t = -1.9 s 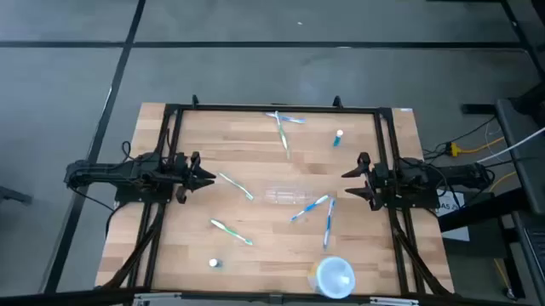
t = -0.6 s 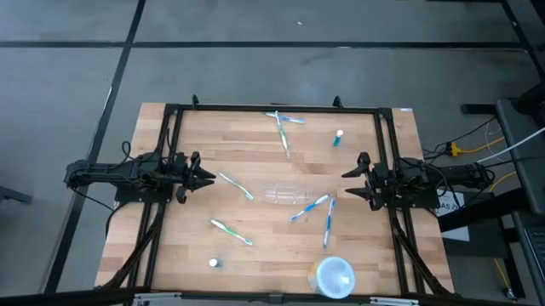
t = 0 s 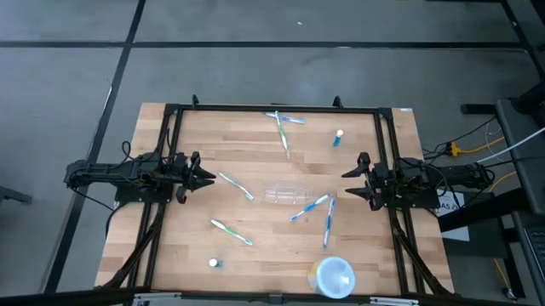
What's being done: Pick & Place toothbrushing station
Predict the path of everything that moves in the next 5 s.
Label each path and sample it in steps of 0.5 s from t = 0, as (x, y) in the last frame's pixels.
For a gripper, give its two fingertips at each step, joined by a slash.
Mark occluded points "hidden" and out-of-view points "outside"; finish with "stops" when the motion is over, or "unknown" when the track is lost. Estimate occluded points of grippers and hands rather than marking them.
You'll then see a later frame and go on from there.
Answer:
robot's left gripper: (216, 178)/(215, 182) (216, 178)/(214, 182) (216, 178)/(215, 182) (208, 153)/(207, 156) (184, 135)/(181, 138) (201, 108)/(201, 111) (246, 98)/(249, 103) (267, 138)/(267, 143) (277, 131)/(278, 135) (272, 95)/(273, 99) (270, 92)/(272, 95)
robot's right gripper: (345, 190)/(342, 177) (346, 179)/(343, 170) (362, 158)/(352, 157) (384, 155)/(370, 148) (384, 129)/(377, 114) (378, 119)/(386, 107) (362, 133)/(372, 127) (355, 108)/(364, 105) (347, 91)/(360, 81) (362, 85)/(376, 79) (356, 88)/(368, 81)

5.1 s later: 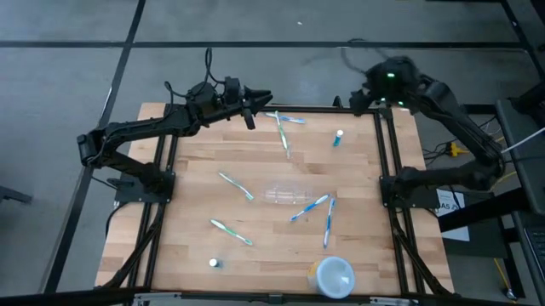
robot's left gripper: (270, 92)/(272, 95) (258, 96)/(261, 100) (256, 103)/(260, 109) (238, 115)/(243, 125) (227, 131)/(231, 139) (230, 136)/(234, 144) (232, 136)/(237, 145) stops
robot's right gripper: (350, 96)/(360, 88) (353, 122)/(360, 112) (342, 131)/(344, 118) (345, 132)/(343, 120) (344, 140)/(344, 128) (340, 137)/(340, 125) (340, 137)/(340, 126) (340, 140)/(340, 129) stops

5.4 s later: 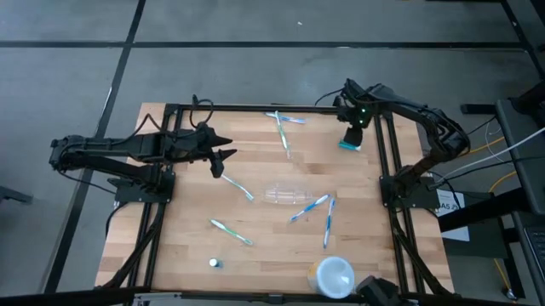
teal toothpaste tube with white cap: (349, 146) (349, 146) (349, 146) (349, 145) (347, 147) (338, 154) (334, 158) (333, 157) (332, 158) (332, 157) (319, 160)
robot's left gripper: (233, 142)/(237, 150) (234, 146)/(238, 154) (237, 145)/(240, 153) (240, 145)/(243, 154) (240, 145)/(243, 153) (240, 146)/(243, 156) (240, 146)/(243, 155) (240, 146)/(243, 155) (240, 148)/(243, 158) (241, 151)/(243, 161) (241, 153)/(243, 163)
robot's right gripper: (352, 138)/(355, 130) (358, 150)/(362, 141) (356, 150)/(360, 140) (355, 150)/(359, 140) (355, 150)/(358, 141) (346, 160)/(348, 156) (343, 167)/(345, 162) (335, 165)/(342, 158) (332, 171)/(340, 166) stops

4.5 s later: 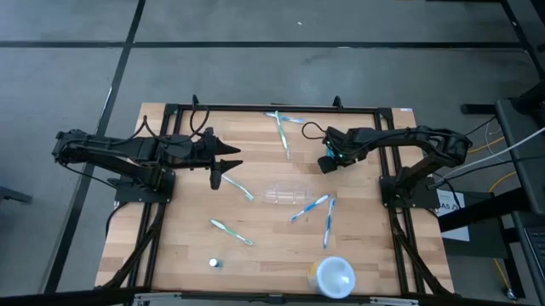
teal toothpaste tube with white cap: (332, 157) (319, 160) (306, 162) (293, 165) (280, 166) (267, 166) (261, 176) (257, 180) (256, 184) stops
robot's left gripper: (241, 151)/(243, 161) (241, 153)/(243, 163) (236, 145)/(238, 155) (245, 137)/(247, 150) (249, 160)/(246, 171) (252, 161)/(248, 173) (255, 164)/(251, 176) (254, 169)/(250, 181) (254, 171)/(249, 183) (252, 182)/(246, 194) (253, 182)/(247, 194)
robot's right gripper: (331, 168)/(340, 165) (334, 170)/(338, 169) (314, 177)/(317, 176) (299, 179)/(300, 180) (273, 175)/(274, 176) (271, 179)/(271, 181) (269, 193)/(269, 193) (266, 193)/(266, 194) stops

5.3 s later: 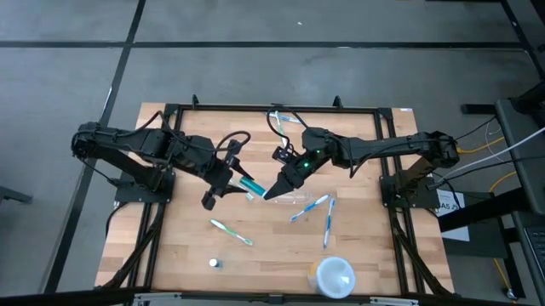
teal toothpaste tube with white cap: (254, 187) (252, 188) (250, 190) (245, 179) (235, 169) (233, 167) (237, 167) (240, 167) stops
robot's left gripper: (253, 181)/(248, 192) (251, 183)/(248, 190) (250, 184)/(247, 191) (244, 172)/(242, 179) (230, 161)/(229, 168) (227, 165)/(226, 172) (233, 164)/(232, 170) (237, 163)/(236, 170) stops
robot's right gripper: (264, 197)/(264, 197) (264, 197)/(264, 197) (263, 201)/(262, 200) (263, 204)/(262, 203) (256, 190)/(255, 185) (255, 177)/(255, 166) (257, 174)/(256, 161) (255, 173)/(255, 158) (254, 176)/(253, 161) (253, 174)/(253, 158) (253, 171)/(253, 160)

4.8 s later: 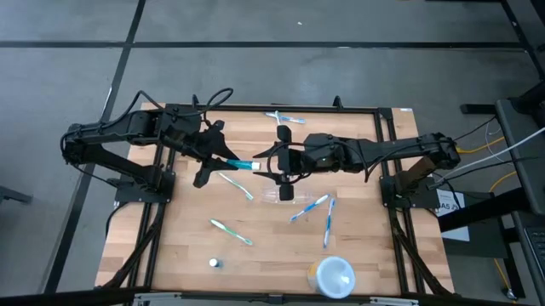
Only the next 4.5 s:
teal toothpaste tube with white cap: (243, 165) (243, 163) (250, 164) (267, 171) (288, 179) (292, 185) (289, 186) (283, 183) stops
robot's left gripper: (240, 161)/(238, 168) (240, 161)/(238, 167) (232, 147)/(231, 158) (207, 129)/(209, 142) (194, 127)/(197, 140) (191, 136)/(195, 148) (199, 162)/(202, 171) stops
robot's right gripper: (253, 173)/(253, 158) (253, 169)/(253, 162) (254, 168)/(254, 161) (272, 173)/(272, 166) (294, 181)/(294, 175) (298, 185)/(298, 180) (295, 182)/(295, 177) (290, 185)/(289, 180) stops

